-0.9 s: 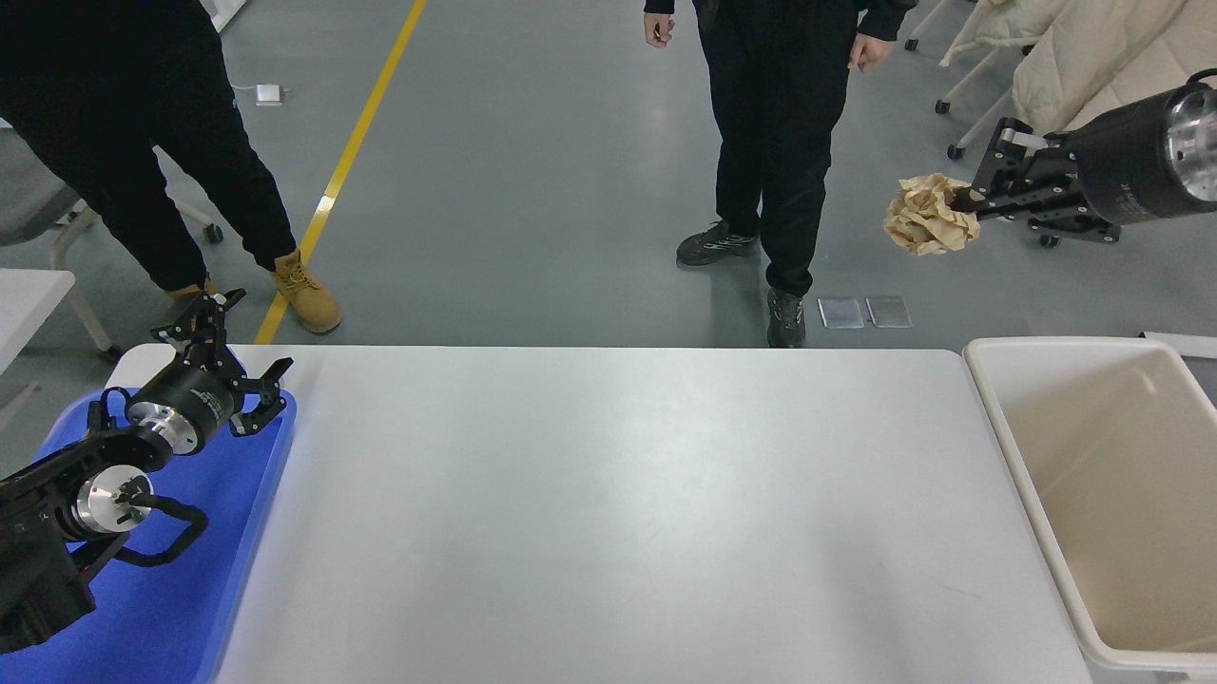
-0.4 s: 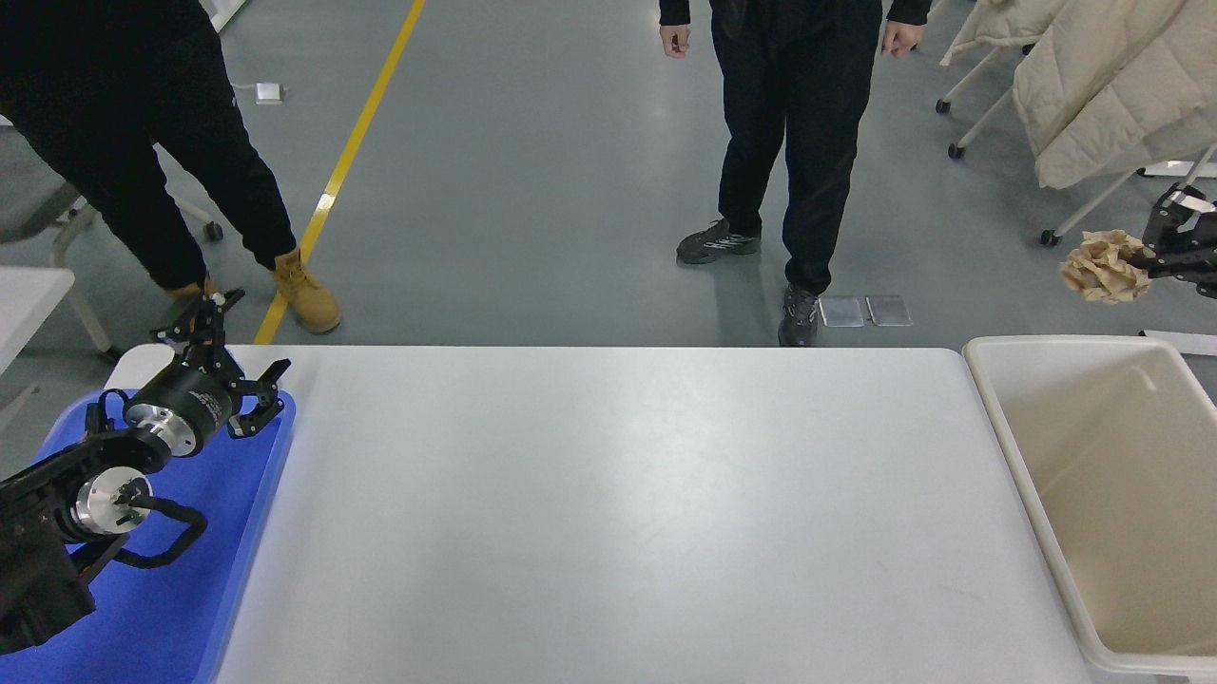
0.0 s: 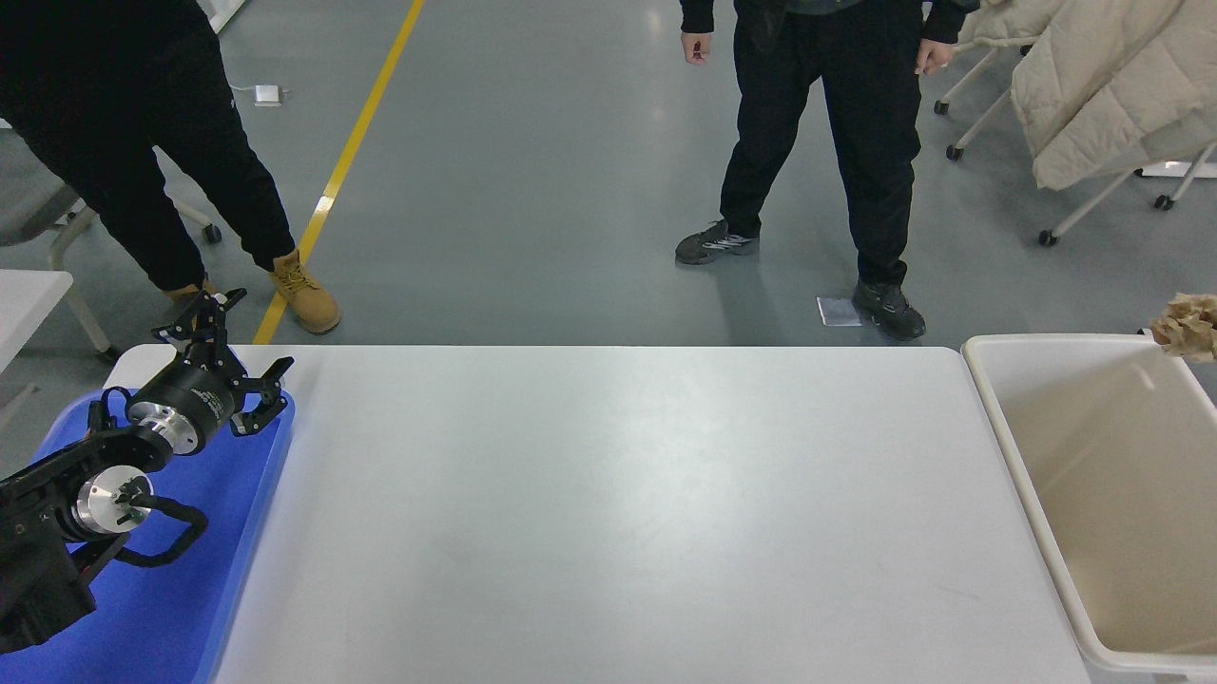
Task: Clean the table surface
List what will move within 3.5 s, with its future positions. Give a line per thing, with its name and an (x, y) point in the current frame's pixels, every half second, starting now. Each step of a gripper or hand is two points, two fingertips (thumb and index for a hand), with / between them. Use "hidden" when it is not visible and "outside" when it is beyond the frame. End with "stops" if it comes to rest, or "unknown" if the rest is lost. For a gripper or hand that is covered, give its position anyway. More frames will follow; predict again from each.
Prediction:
crumpled brown paper ball: (1189, 327) (1155, 413) (1132, 466) (1067, 513) hidden hidden hidden hidden
human hand on the left: (709, 51)/(702, 63) (846, 96)/(841, 106) (874, 136)/(863, 149) (882, 194)/(871, 207) (970, 219)/(956, 234) (1036, 224)/(1022, 238) (1066, 234)/(1051, 247) (1070, 243)/(1053, 256)
human hand on the right: (918, 68)/(926, 72) (1061, 104)/(1065, 114) (1104, 129)/(1113, 138) (1127, 170)/(1136, 174) outside outside outside outside
robot's right gripper: outside (1190, 407)/(1190, 407) (1159, 465)/(1159, 465) (1113, 439)/(1159, 507) (1149, 421)/(1195, 490) (1101, 352)/(1122, 420) (982, 274)/(952, 341) (892, 267)/(842, 322)

